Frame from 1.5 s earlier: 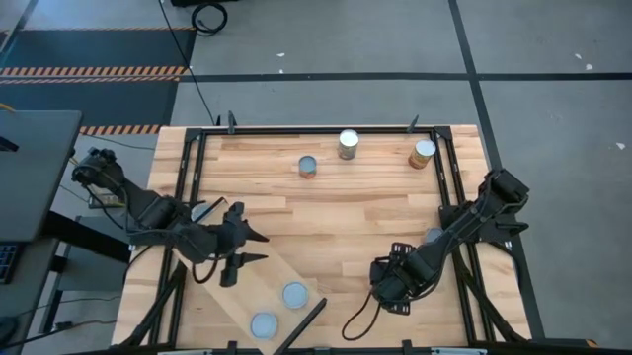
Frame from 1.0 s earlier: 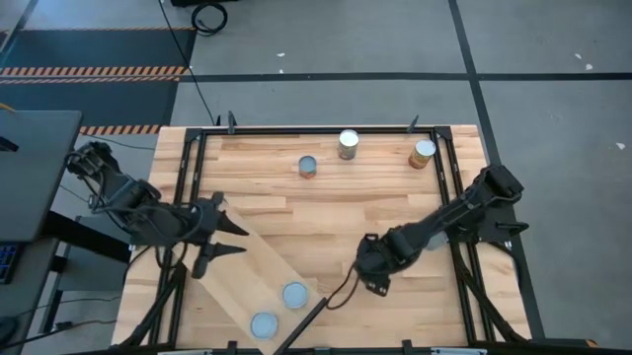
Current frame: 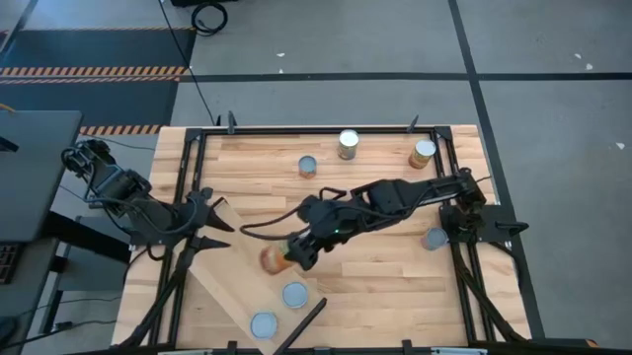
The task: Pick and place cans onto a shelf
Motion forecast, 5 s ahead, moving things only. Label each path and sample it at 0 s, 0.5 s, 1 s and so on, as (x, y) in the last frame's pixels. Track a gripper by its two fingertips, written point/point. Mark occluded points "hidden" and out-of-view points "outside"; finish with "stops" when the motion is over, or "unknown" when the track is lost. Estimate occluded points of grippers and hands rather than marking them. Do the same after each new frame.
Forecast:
tall can with red and green label: (278, 257) (276, 249) (274, 241) (273, 233) (273, 226) (271, 228) (269, 226) (267, 229) (264, 242) (263, 261) (271, 274)
robot's left gripper: (234, 231)/(230, 245) (228, 241)/(223, 254) (251, 242)/(250, 255) (275, 217)/(277, 243) (279, 211)/(281, 238) (280, 215)/(279, 241) (280, 212)/(279, 239) (283, 213)/(281, 237) (276, 234)/(268, 261) (277, 260)/(263, 285) (283, 265)/(271, 289)
robot's right gripper: (285, 258)/(301, 245) (282, 267)/(284, 239) (283, 257)/(277, 230) (289, 240)/(285, 214) (283, 237)/(281, 212) (281, 237)/(282, 213) (279, 236)/(278, 210) (277, 237)/(277, 210) (288, 221)/(293, 190) (301, 230)/(316, 203) (301, 234)/(317, 209)

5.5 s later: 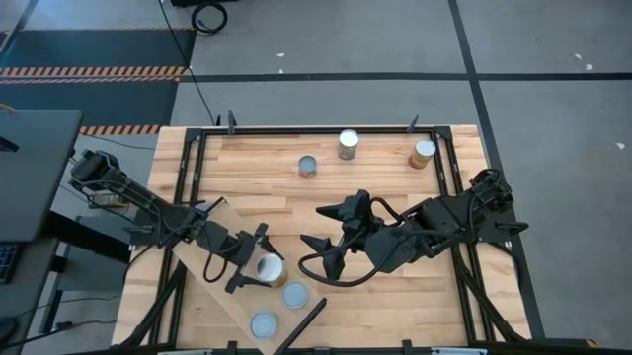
robot's left gripper: (285, 260)/(272, 286) (284, 259)/(271, 285) (280, 256)/(269, 281) (277, 253)/(266, 278) (277, 253)/(265, 280) (277, 255)/(266, 279) (281, 256)/(270, 281) (280, 258)/(267, 285) (281, 252)/(268, 282) (261, 215)/(253, 247) (263, 175)/(266, 202)
robot's right gripper: (301, 237)/(316, 211) (301, 239)/(316, 213) (301, 242)/(315, 216) (300, 244)/(314, 217) (299, 242)/(313, 216) (298, 238)/(312, 212) (297, 236)/(312, 210) (297, 236)/(312, 211) (297, 232)/(312, 208) (336, 161)/(361, 155) (391, 145)/(415, 148)

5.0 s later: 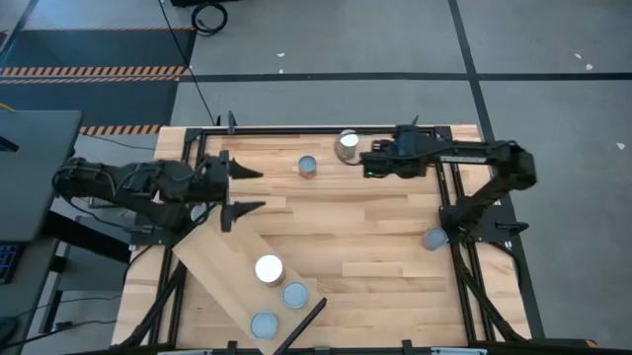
tall can with red and green label: (270, 270) (270, 270) (270, 270) (270, 270) (270, 270) (270, 270) (270, 270) (270, 270) (268, 272) (259, 281) (250, 290)
tall can with yellow and orange label: hidden hidden (422, 154) (421, 154) (396, 154) (356, 155) (316, 168) (286, 217) (294, 245) (285, 255) (275, 266)
robot's left gripper: (263, 175)/(266, 202) (261, 139)/(269, 161) (256, 125)/(266, 146) (253, 118)/(263, 140) (251, 116)/(260, 137) (248, 119)/(255, 140) (229, 152)/(221, 175) (205, 175)/(187, 198) stops
robot's right gripper: (391, 145)/(415, 148) (419, 149)/(438, 160) (420, 135)/(437, 151) (414, 141)/(433, 154) (410, 142)/(428, 152) (379, 135)/(398, 133) (313, 174)/(323, 154) (284, 225)/(290, 202) (292, 249)/(295, 225) (287, 258)/(289, 234) (274, 276)/(275, 251)

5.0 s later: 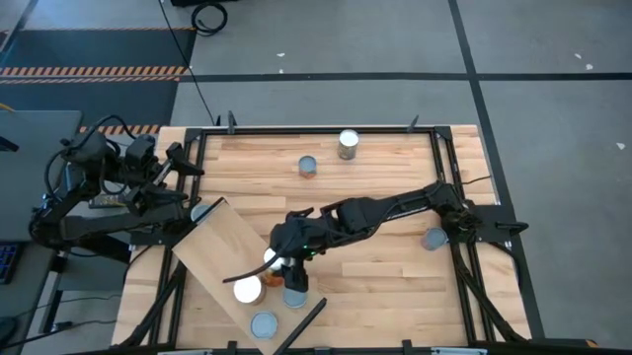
robot's left gripper: (207, 173)/(191, 195) (207, 173)/(191, 195) (208, 172)/(192, 192) (209, 162)/(198, 183) stops
robot's right gripper: (274, 276)/(275, 251) (265, 279)/(266, 254) (271, 278)/(264, 252) (277, 274)/(267, 250) (278, 277)/(266, 254) (278, 281)/(264, 255) (273, 285)/(259, 260) (276, 284)/(263, 261) (268, 286)/(255, 263) (269, 288)/(255, 263) (262, 288)/(248, 259)

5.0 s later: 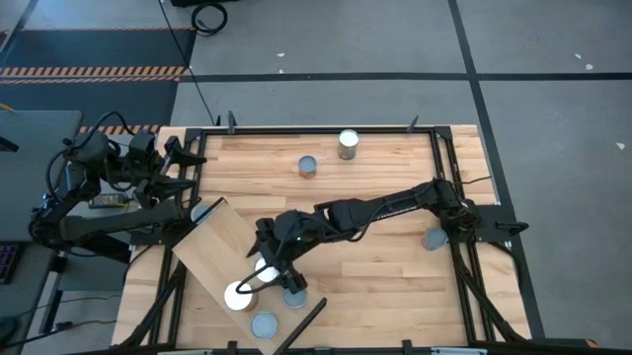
robot's left gripper: (209, 160)/(199, 182) (210, 162)/(201, 184) (208, 196)/(200, 214) (234, 211)/(225, 225) (246, 255)/(230, 276) (259, 263)/(245, 283) (260, 263)/(246, 283) (247, 241)/(236, 262) (218, 191)/(215, 211) (195, 149)/(202, 162) (184, 138)/(195, 146)
robot's right gripper: (262, 288)/(248, 259) (286, 221)/(289, 191) (308, 213)/(319, 190) (305, 216)/(316, 192) (305, 217)/(316, 194) (305, 223)/(316, 199) (305, 223)/(316, 199) (301, 210)/(311, 186) (296, 175)/(307, 152) (290, 141)/(302, 122) (295, 134)/(305, 117)

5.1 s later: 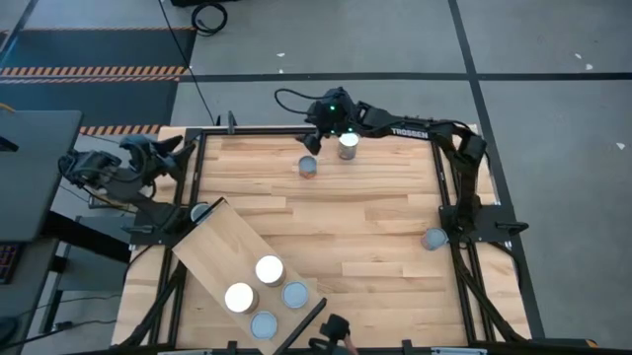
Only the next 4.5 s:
short can with grey lid: (307, 167) (307, 167) (307, 167) (306, 167) (299, 173) (277, 194) (256, 215) (253, 218) (264, 208) (267, 194)
robot's left gripper: (184, 137)/(196, 145) (198, 151)/(210, 158) (200, 152)/(212, 160) (203, 156)/(216, 167) (210, 160)/(220, 173) (211, 153)/(219, 173) (216, 190)/(207, 213) (242, 211)/(241, 228) (256, 196)/(263, 204) (260, 183)/(265, 192)
robot's right gripper: (296, 138)/(305, 121) (304, 147)/(312, 129) (298, 171)/(302, 152) (303, 173)/(309, 156) (295, 176)/(300, 162) (253, 195)/(257, 177) (233, 227)/(237, 207) (250, 237)/(252, 213) (260, 216)/(261, 193) (264, 204)/(266, 182)

